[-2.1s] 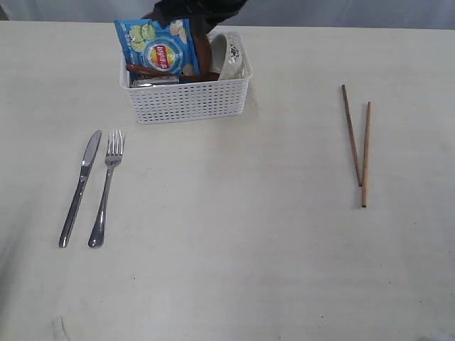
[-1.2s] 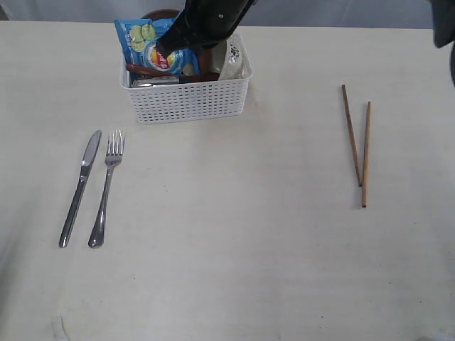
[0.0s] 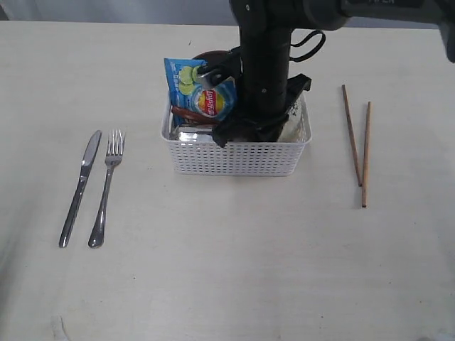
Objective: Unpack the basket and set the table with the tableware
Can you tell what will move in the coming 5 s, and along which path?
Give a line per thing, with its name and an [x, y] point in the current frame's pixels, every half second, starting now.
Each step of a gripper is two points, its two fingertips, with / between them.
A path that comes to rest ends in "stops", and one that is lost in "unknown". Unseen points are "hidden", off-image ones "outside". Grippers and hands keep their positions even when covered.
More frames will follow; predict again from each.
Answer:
dark wooden spoon: [225, 125] [225, 125] [225, 125] [226, 126] [236, 84] [296, 80] [385, 122] [373, 145] [375, 150] stops
steel cup: [200, 140] [200, 140] [200, 140] [206, 141] stops
wooden chopstick: [352, 135] [352, 135] [352, 135] [352, 135] [352, 135] [352, 135] [352, 135] [338, 135] [308, 134] [297, 134] [299, 134]
robot's right gripper: [261, 151]/[261, 151] [216, 103]/[219, 102] [170, 125]/[191, 105] [184, 126]/[194, 115] [175, 56]/[181, 50] outside [368, 85]/[374, 87] [350, 108]/[367, 115] [335, 10]/[354, 23] [229, 35]/[255, 23] [225, 85]/[243, 68]

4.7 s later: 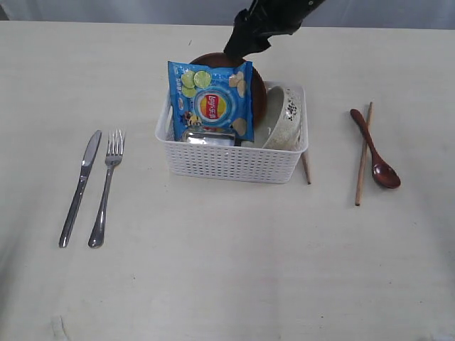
blue chip bag: [210, 103] [209, 107] [212, 36] [338, 27] [338, 47] [341, 54] stops
brown wooden plate: [221, 96] [216, 100] [218, 35] [341, 38] [339, 60] [342, 66] stops
white ceramic bowl: [277, 121] [274, 121] [269, 122] [269, 122] [269, 122] [269, 122] [269, 122] [269, 122] [266, 117] [260, 108] [258, 64]
steel cup: [208, 143] [205, 146] [205, 144] [209, 126] [210, 123] [210, 122] [210, 122] [210, 122] [206, 121] [200, 120] [195, 121]
robot's right gripper: [228, 58]/[252, 42] [230, 82]/[237, 75] [241, 6]/[246, 2] [368, 31]/[372, 36] [366, 65]/[370, 70] [370, 49]/[385, 67] outside outside [260, 78]/[285, 75] [270, 98]/[295, 93] [293, 30]/[296, 29]

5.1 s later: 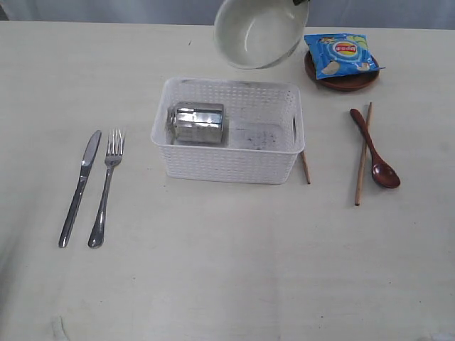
white plastic basket: [228, 131] [228, 131] [228, 131] [228, 131] [228, 131] [228, 131] [228, 131] [229, 129] [230, 127] [230, 124] [230, 122]
white ceramic bowl: [261, 27] [188, 112] [190, 216] [187, 217] [185, 219] [188, 219] stops
steel cup: [196, 123] [196, 123] [196, 120] [196, 120] [196, 120] [196, 120] [196, 120] [196, 119] [195, 117] [202, 107] [248, 107]
robot's right gripper: [293, 1]/[296, 0] [232, 105]/[235, 105] [221, 189]/[223, 189] [218, 190]/[220, 190] [219, 198]/[222, 198] [205, 195]/[233, 191] [191, 74]/[221, 71] [209, 101]/[233, 108] [196, 110]/[218, 118] [196, 103]/[205, 106] [223, 54]/[226, 54]

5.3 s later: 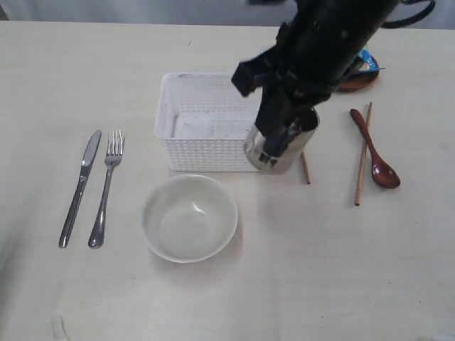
white plastic basket: [230, 122] [218, 91] [205, 60] stops
steel cup: [281, 139] [247, 95] [213, 52] [154, 68] [110, 81] [118, 87] [114, 92] stops
robot's right gripper: [258, 123]/[261, 122] [243, 151]/[246, 150] [190, 52]/[194, 50] [87, 84]/[90, 81] [83, 90]/[86, 88] [101, 101]/[105, 99] [97, 105]/[100, 103] [101, 102]/[104, 100] [89, 102]/[105, 92] [67, 58]/[85, 48] [61, 14]/[61, 14]

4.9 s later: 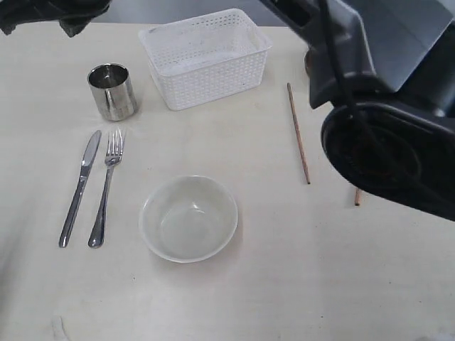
dark wooden spoon: hidden hidden [375, 150] [375, 150] [375, 150] [375, 150] [369, 129] [302, 103] [206, 144] [182, 182] [181, 195]
robot's right gripper: [68, 29]/[69, 29] outside outside outside [388, 83]/[388, 83] [357, 127]/[371, 127] [356, 134]/[364, 133] [301, 58]/[309, 59] [149, 135]/[158, 130] [154, 167]/[162, 162] [156, 175]/[173, 162]

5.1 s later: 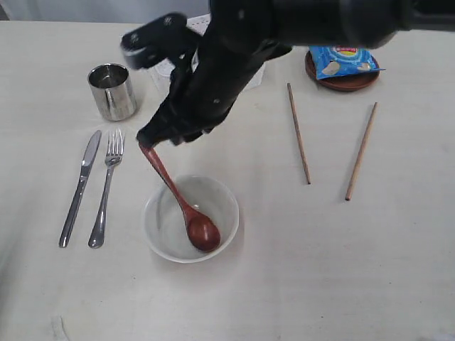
wooden chopstick: [299, 134] [299, 134] [299, 134] [289, 98] [266, 85] [203, 149] [202, 173] [201, 198] stops
robot's right gripper: [169, 146]/[186, 134] [273, 96]/[292, 93] [287, 136]/[304, 132] [297, 134]/[299, 133] [261, 63]/[264, 62] [203, 168]/[204, 165] [198, 202]/[199, 199] [202, 200]/[203, 197] [194, 199]/[203, 175] [346, 93]/[372, 93] [359, 137]/[383, 141]

